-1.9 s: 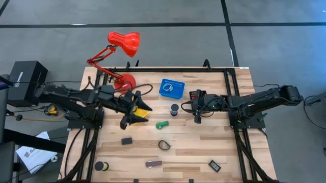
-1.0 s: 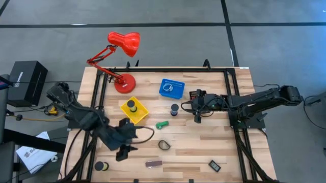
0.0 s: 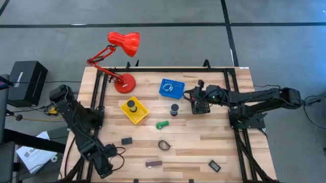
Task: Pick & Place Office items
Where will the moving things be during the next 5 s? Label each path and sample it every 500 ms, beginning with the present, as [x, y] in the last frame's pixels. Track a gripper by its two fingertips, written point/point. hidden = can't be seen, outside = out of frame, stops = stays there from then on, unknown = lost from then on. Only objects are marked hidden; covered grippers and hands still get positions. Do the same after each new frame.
yellow thread spool with black ends: hidden hidden hidden hidden hidden hidden hidden hidden hidden [140, 130] [145, 118]
robot's left gripper: [100, 161]/[104, 171] [98, 162]/[101, 170] [98, 160]/[101, 167] [99, 160]/[103, 167] [108, 155]/[110, 162] [117, 148]/[119, 154] [121, 144]/[122, 150] [123, 143]/[125, 149] [132, 135]/[133, 142] [142, 124]/[143, 131] [146, 112]/[146, 118]

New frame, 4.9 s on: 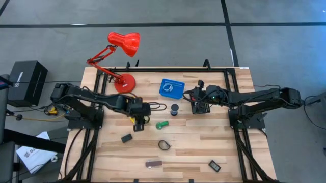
yellow thread spool with black ends: [144, 119] [147, 113] [144, 107] hidden hidden hidden [134, 109] stops
robot's left gripper: [145, 114]/[146, 120] [148, 108]/[148, 114] [143, 101]/[144, 108] [137, 104]/[138, 110] [138, 104]/[139, 111] [139, 104]/[140, 110] [143, 100]/[145, 107] [154, 95]/[156, 102] [157, 105]/[158, 112] [163, 121]/[163, 128] [165, 118]/[167, 124]
robot's right gripper: [183, 98]/[184, 92] [183, 98]/[184, 92] [183, 98]/[185, 92] [183, 98]/[185, 92] [183, 98]/[185, 92] [183, 98]/[185, 92] [183, 97]/[184, 92] [182, 101]/[184, 95] [181, 109]/[182, 101] [181, 111]/[182, 103] [181, 112]/[182, 104]

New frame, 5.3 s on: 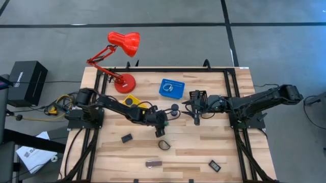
green plastic tool: [162, 125] [162, 125] [162, 125] [160, 103] [161, 88] [166, 85] [167, 88] stops
robot's left gripper: [164, 119]/[166, 125] [163, 119]/[165, 125] [164, 121]/[165, 124] [164, 108]/[165, 110] [164, 83]/[166, 85] [167, 83]/[168, 85] [166, 82]/[169, 85] [161, 81]/[164, 85] [156, 85]/[157, 91] [152, 83]/[154, 89] [151, 84]/[153, 89]
robot's right gripper: [181, 112]/[182, 104] [181, 112]/[182, 104] [181, 112]/[182, 104] [181, 112]/[182, 104] [181, 109]/[182, 102] [181, 105]/[182, 98] [181, 105]/[182, 98] [181, 107]/[183, 100] [183, 126]/[183, 119] [181, 146]/[181, 137] [210, 168]/[212, 160]

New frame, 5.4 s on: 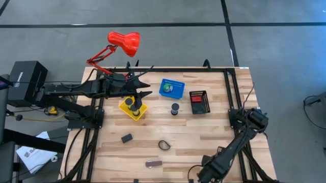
robot's right gripper: [222, 171]/[224, 163] [216, 168]/[220, 162] [212, 171]/[216, 165] [211, 168]/[214, 163] [205, 166]/[205, 161] [203, 140]/[203, 134] [202, 117]/[203, 112] [199, 109]/[200, 104] [199, 104]/[200, 99] [199, 110]/[200, 105] [200, 111]/[201, 104]

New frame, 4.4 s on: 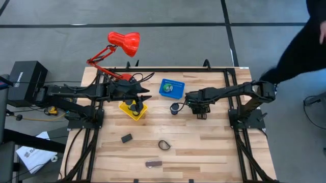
robot's right gripper: [199, 109]/[200, 105] [199, 110]/[200, 104] [198, 109]/[199, 102] [194, 116]/[193, 109] [192, 119]/[192, 111] [188, 118]/[188, 111] [187, 113]/[187, 105] stops

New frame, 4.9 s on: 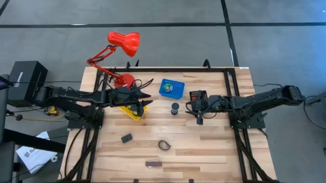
robot's left gripper: [151, 96]/[153, 101] [151, 96]/[153, 101] [152, 96]/[154, 100] [166, 102]/[167, 107] [175, 105]/[175, 111] [175, 103]/[175, 108] [175, 103]/[176, 111] [175, 98]/[178, 107] [175, 100]/[178, 108] stops

